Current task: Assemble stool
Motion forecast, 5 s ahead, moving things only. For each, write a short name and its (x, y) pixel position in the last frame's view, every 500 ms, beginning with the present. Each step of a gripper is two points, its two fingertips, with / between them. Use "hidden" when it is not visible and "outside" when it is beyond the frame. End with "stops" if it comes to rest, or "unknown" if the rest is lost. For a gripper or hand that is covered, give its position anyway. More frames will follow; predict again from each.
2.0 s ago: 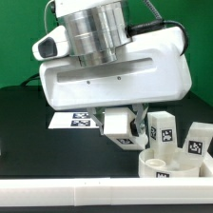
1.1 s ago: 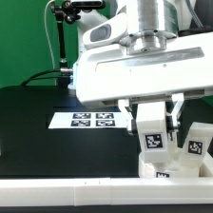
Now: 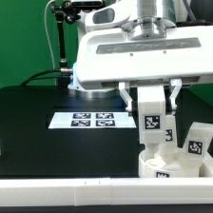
white stool leg: (152, 119) (152, 121) (157, 126) (158, 132) (159, 133) (159, 135) (160, 137) (158, 139) (160, 137) (161, 136) (163, 136)
white stool leg: (162, 136) (162, 136) (162, 136) (162, 136) (162, 136) (162, 136) (162, 136) (160, 135) (159, 133) stops
white stool leg: (196, 147) (196, 147) (196, 147) (195, 147) (195, 147) (195, 147) (196, 146) (193, 144) (191, 142) (193, 141) (193, 141)
round white stool seat: (169, 166) (169, 166) (169, 166) (168, 166) (169, 166) (168, 166) (169, 166) (167, 163) (166, 161) stops
gripper: (138, 114)/(164, 113) (140, 115)/(163, 115) (149, 119)/(172, 119) (145, 124)/(168, 124) (147, 128)/(170, 127) (147, 131)/(170, 131) (149, 133)/(172, 132) (147, 134)/(169, 134) (149, 135)/(171, 135) (134, 131)/(176, 131) (135, 126)/(178, 125)

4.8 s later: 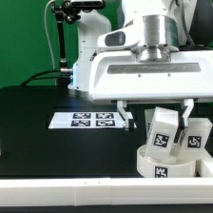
white stool leg: (161, 136) (164, 136) (167, 136) stops
gripper: (134, 130)/(177, 129) (138, 125)/(181, 123) (142, 124)/(185, 122) (144, 113)/(187, 111) (142, 115)/(186, 113) (139, 115)/(183, 113) (144, 118)/(187, 114) (140, 115)/(184, 110) (147, 118)/(189, 115) (151, 120)/(194, 118) (155, 129)/(198, 127)

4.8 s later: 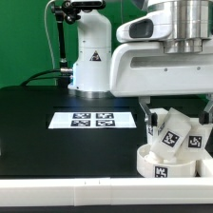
white stool leg: (170, 135) (166, 136) (161, 136) (157, 136) (156, 137) (154, 137) (160, 137) (168, 138) stops
white stool leg: (159, 131) (151, 132) (143, 132) (134, 132) (132, 133) (134, 134) (141, 136) (145, 139) (145, 139) (145, 138) (147, 138)
white stool leg: (194, 141) (189, 139) (184, 136) (179, 134) (177, 134) (179, 136) (187, 136) (186, 134) (185, 134) (185, 134) (189, 137)
round white stool seat: (166, 161) (162, 161) (158, 160) (154, 160) (152, 160) (154, 161) (163, 163) (168, 164) (168, 164) (168, 164) (170, 165)
gripper: (157, 125)/(200, 123) (150, 132)/(193, 131) (155, 132)/(180, 132) (146, 134)/(168, 133) (145, 134)/(167, 133) (141, 133)/(164, 133) (149, 133)/(171, 132) (159, 134)/(179, 133) (158, 134)/(178, 133) (159, 133)/(178, 133) (156, 132)/(171, 132)

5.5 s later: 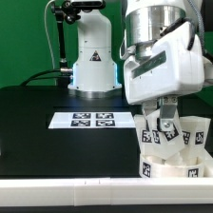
white stool leg: (166, 137) (174, 142) (178, 145) stops
gripper: (154, 131)/(162, 130) (149, 131)/(164, 131) (151, 129)/(168, 127) (147, 129)/(173, 128) (136, 123)/(180, 120) (131, 120)/(177, 118) (129, 117)/(174, 115) (129, 118)/(174, 115) (143, 122)/(182, 114) (141, 124)/(171, 114) (159, 130)/(177, 119)

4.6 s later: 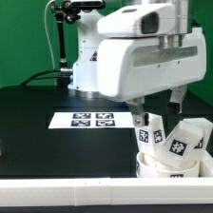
white stool leg: (178, 145) (178, 145) (179, 147) (181, 148) (184, 148) (184, 148) (184, 148) (184, 148) (184, 148) (183, 148) (175, 148)
white stool leg: (149, 137) (149, 137) (149, 138) (147, 139) (144, 141) (144, 141) (144, 141) (144, 141) (144, 141) (144, 142) (141, 141)
white stool leg: (195, 142) (195, 142) (195, 142) (194, 141) (191, 140) (191, 140) (191, 140) (191, 140) (191, 140) (191, 141) (187, 142)
round white stool seat: (168, 167) (168, 167) (168, 167) (168, 168) (167, 169) (167, 169) (167, 169) (167, 169) (167, 169) (167, 170) (162, 170)
gripper: (146, 125)/(171, 115) (161, 131)/(179, 120) (164, 134)/(183, 123) (170, 130)/(174, 128) (170, 129)/(170, 129) (164, 135)/(171, 127) (162, 140)/(158, 126) (185, 141)/(173, 126) (188, 142)/(178, 128) (182, 139)/(177, 131) (179, 139)/(175, 131)

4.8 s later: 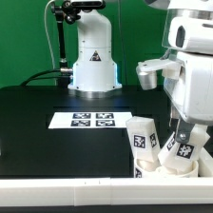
white stool leg: (182, 148) (164, 148) (156, 149) (158, 150) (164, 151) (178, 151) (182, 151) stops
white stool leg: (143, 142) (138, 140) (137, 138) (143, 138) (152, 138) (149, 145) (148, 148) stops
white stool leg: (190, 141) (183, 144) (182, 145) (187, 146) (196, 146) (185, 138) (179, 136) (177, 136) stops
round white stool seat: (166, 170) (157, 169) (154, 169) (159, 170) (169, 170) (172, 171) stops
gripper: (181, 139)/(176, 131) (162, 137)/(166, 131) (146, 137)/(160, 132) (140, 136)/(162, 135) (148, 136)/(172, 137) (170, 135)/(193, 138) (181, 135)/(199, 139) (187, 135)/(199, 139) (185, 134)/(198, 140) (181, 122)/(205, 127) (178, 117)/(208, 120)

